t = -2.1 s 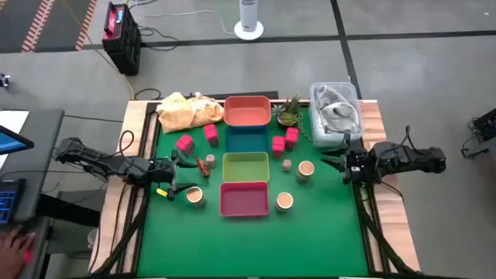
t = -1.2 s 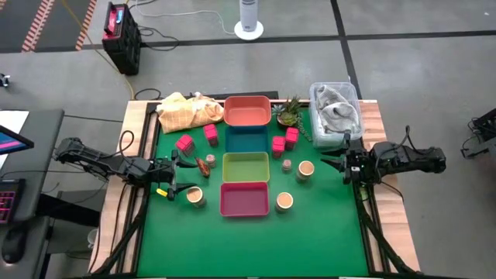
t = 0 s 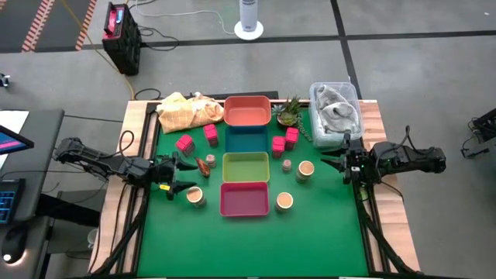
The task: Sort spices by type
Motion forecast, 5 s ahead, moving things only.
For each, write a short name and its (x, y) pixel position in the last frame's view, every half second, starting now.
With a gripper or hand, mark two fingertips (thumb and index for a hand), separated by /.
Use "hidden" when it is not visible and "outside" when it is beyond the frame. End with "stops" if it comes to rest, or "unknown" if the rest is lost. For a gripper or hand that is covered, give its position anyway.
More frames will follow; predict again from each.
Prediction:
brown spice packet: (203, 167) (203, 167) (203, 167) (203, 167) (203, 167) hidden hidden hidden hidden (210, 173) (225, 164)
robot's left gripper: (198, 168)/(197, 182) (198, 167)/(197, 181) (193, 155)/(193, 171) (190, 145)/(195, 160) (195, 145)/(201, 158) (199, 152)/(201, 168) (200, 157)/(197, 172) (203, 159)/(199, 168) (200, 164)/(200, 165) (205, 159)/(205, 159) (226, 150)/(226, 150)
robot's right gripper: (321, 159)/(322, 152) (321, 153)/(323, 146) (323, 144)/(324, 139) (325, 140)/(326, 133) (321, 142)/(323, 136) (298, 153)/(301, 140) (288, 158)/(292, 144) (285, 159)/(288, 145) stops

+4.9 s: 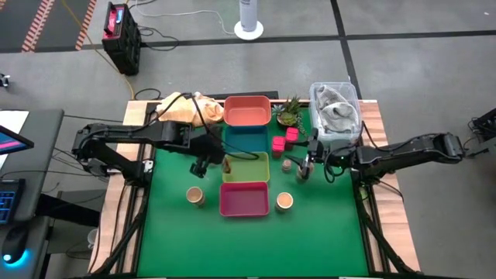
brown spice packet: (225, 164) hidden (230, 173) stops
robot's left gripper: (221, 151)/(221, 151) (234, 152)/(234, 152) (236, 158)/(236, 158) (233, 160)/(230, 164) (222, 157)/(218, 164) (214, 154)/(212, 162) (215, 155)/(214, 162) (214, 152)/(214, 163) (212, 153)/(212, 166) (213, 157)/(213, 165) (213, 153)/(213, 161)

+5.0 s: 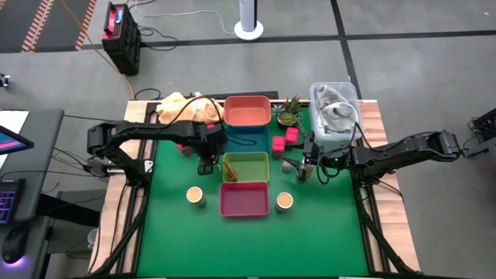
small spice shaker: hidden (227, 142) (234, 143) (241, 144) stops
pink-lidded spice container: (211, 135) hidden hidden (211, 135) (211, 135) hidden hidden (211, 135) (211, 135) (211, 135) (218, 126)
robot's left gripper: (213, 153)/(213, 161) (226, 133)/(226, 142) (238, 136)/(237, 144) (240, 138)/(239, 149) (223, 131)/(220, 143) (216, 131)/(206, 138) (217, 128)/(204, 137) (219, 129)/(205, 136) (217, 129)/(204, 135) (213, 130)/(206, 136) (211, 120)/(205, 128)

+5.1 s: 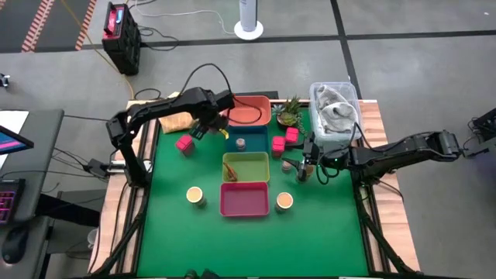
pink-lidded spice container: (219, 124) (232, 118) (236, 111) (235, 110) (234, 112) (234, 113) (233, 115) (233, 115) (234, 115) hidden (234, 114)
human hand: outside outside (198, 277)/(208, 257) (208, 272)/(222, 253) (220, 266)/(239, 249) (220, 267)/(239, 248) (221, 268)/(239, 248) (213, 270)/(228, 251) (195, 277)/(205, 261) outside outside
robot's left gripper: (211, 117)/(205, 125) (224, 113)/(222, 123) (229, 100)/(229, 110) (238, 102)/(230, 106) (238, 109)/(228, 111) (238, 110)/(226, 114) (240, 108)/(229, 114) (238, 106)/(227, 112) (226, 102)/(220, 114) (205, 125)/(209, 138) (187, 132)/(195, 143)

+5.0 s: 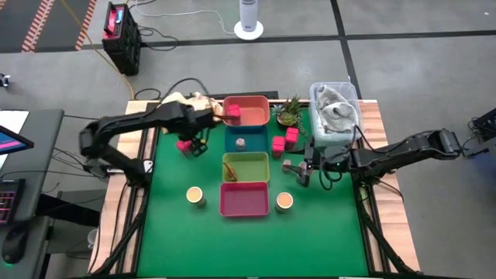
pink-lidded spice container: (185, 145) (185, 145) (185, 145) (185, 145) (194, 137) (219, 108) (234, 99) (237, 111) (240, 117) stops
robot's left gripper: (187, 132)/(195, 143) (181, 135)/(192, 146) (180, 136)/(191, 148) (185, 140)/(193, 149) (191, 141)/(196, 149) (217, 95)/(222, 105) (243, 86)/(243, 97) (249, 101)/(242, 107) (241, 108)/(232, 111) stops
robot's right gripper: (284, 165)/(286, 152) (283, 164)/(284, 149) (283, 157)/(284, 142) (283, 165)/(283, 150) (283, 170)/(283, 155) (278, 171)/(278, 157) (278, 172)/(277, 158) stops

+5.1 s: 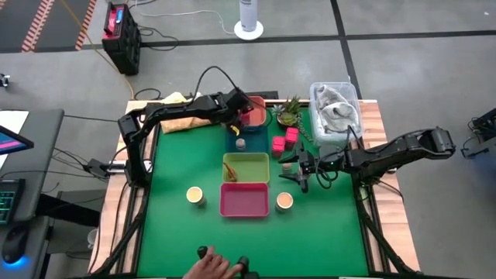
robot's left gripper: (244, 108)/(234, 112) (259, 98)/(252, 107) (256, 104)/(248, 112) (254, 100)/(246, 109) (239, 121)/(236, 135) (221, 175)/(222, 189) (207, 178)/(211, 195) (204, 184)/(209, 202) (196, 190)/(200, 208) (193, 193)/(196, 207) (201, 188)/(203, 203)
robot's right gripper: (279, 176)/(279, 162) (279, 175)/(279, 162) (279, 175)/(278, 161) (279, 174)/(279, 160) (283, 170)/(283, 157) (285, 164)/(286, 149) (285, 154)/(287, 140) stops

